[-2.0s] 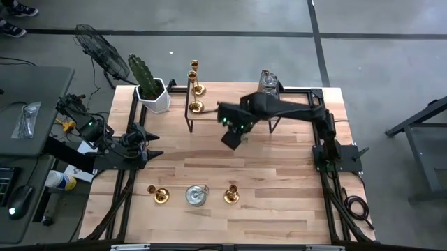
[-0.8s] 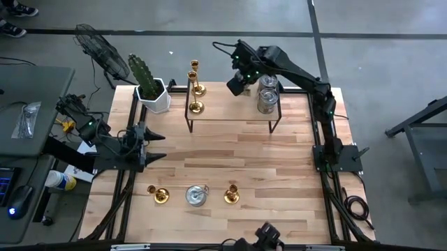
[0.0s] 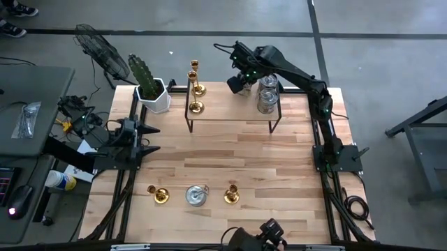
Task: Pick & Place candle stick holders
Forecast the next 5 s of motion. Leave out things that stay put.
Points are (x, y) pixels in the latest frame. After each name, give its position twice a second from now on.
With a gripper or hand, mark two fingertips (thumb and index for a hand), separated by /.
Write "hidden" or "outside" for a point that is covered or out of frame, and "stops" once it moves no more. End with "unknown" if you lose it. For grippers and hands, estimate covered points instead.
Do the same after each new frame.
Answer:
robot's right gripper: (237, 86)/(250, 79) (239, 87)/(252, 79) (243, 87)/(254, 78) (243, 88)/(254, 78) (244, 90)/(254, 80) (245, 89)/(255, 78) (246, 91)/(257, 79) (246, 90)/(257, 77) (243, 85)/(254, 72) (251, 76)/(264, 64) (252, 92)/(264, 78)

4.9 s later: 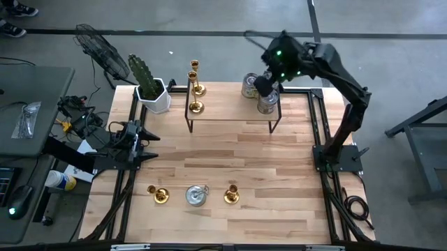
robot's right gripper: (253, 85)/(266, 72) (256, 114)/(266, 96) (277, 137)/(284, 115) (259, 175)/(267, 153) (246, 195)/(253, 176) (242, 199)/(248, 180) (228, 195)/(234, 180) (225, 193)/(230, 180) (226, 191)/(229, 182) (227, 188)/(228, 185) (226, 186)/(227, 184)

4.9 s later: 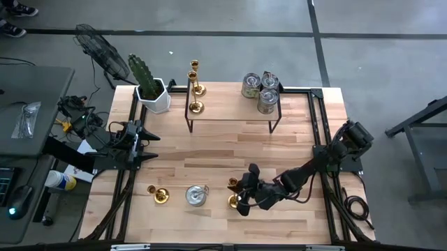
gold candlestick holder: (234, 194) (224, 172) (219, 128) (223, 87) (217, 77) (213, 70) (213, 74) (214, 77) stops
operator's hand: outside outside outside outside outside (238, 249)/(239, 241) (236, 247)/(235, 238) (234, 246)/(232, 235) (233, 245)/(232, 234) stops
robot's right gripper: (227, 187)/(228, 186) (221, 164)/(222, 163) (217, 120)/(218, 118) (221, 76)/(222, 75) (221, 60)/(222, 59) (211, 56)/(212, 55) (209, 61)/(210, 61) (208, 64)/(209, 63) (207, 66)/(208, 65) (206, 68)/(207, 67) (206, 73)/(208, 70)

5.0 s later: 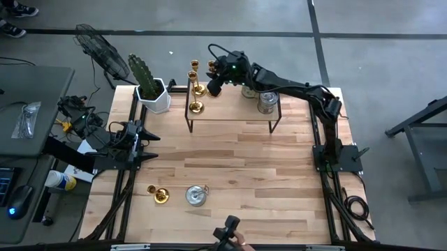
operator's hand: (233, 243)/(235, 232) (235, 245)/(239, 233) (244, 249)/(247, 242) outside outside outside outside outside outside outside outside
robot's left gripper: (161, 140)/(159, 156) (161, 140)/(159, 156) (161, 140)/(159, 156) (161, 140)/(159, 156) (161, 140)/(159, 156) (161, 140)/(159, 156) (161, 136)/(160, 151) (163, 147)/(160, 163) (176, 163)/(176, 180) (184, 176)/(182, 191) (184, 184)/(181, 197)
robot's right gripper: (206, 73)/(208, 70) (207, 78)/(213, 70) (211, 86)/(219, 78) (216, 108)/(223, 98) (213, 151)/(215, 137) (213, 163)/(216, 148) (213, 163)/(216, 149) (217, 163)/(222, 149) (230, 162)/(237, 149) (237, 153)/(246, 141) (237, 154)/(246, 142)

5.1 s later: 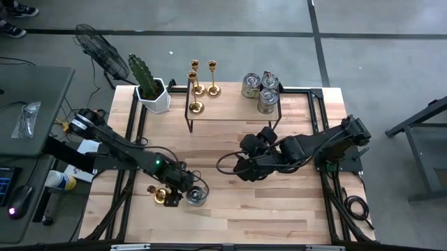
clear glass holder: (196, 195) (204, 193) (215, 187) (225, 183) (230, 181) stops
robot's left gripper: (184, 184)/(182, 197) (196, 184)/(194, 197) (208, 179)/(208, 192) (216, 168)/(218, 179) (203, 156)/(204, 168) (180, 132)/(183, 144) (164, 130)/(165, 140) (155, 127)/(155, 136) (171, 140)/(168, 149) (177, 149)/(174, 157) (178, 153)/(174, 165)
robot's right gripper: (237, 154)/(246, 142) (237, 156)/(246, 144) (237, 158)/(246, 146) (237, 158)/(246, 146) (238, 160)/(246, 147) (237, 165)/(244, 153) (224, 178)/(230, 162) (228, 181)/(229, 164) (229, 184)/(229, 167) (229, 183)/(229, 166) (230, 187)/(229, 170)

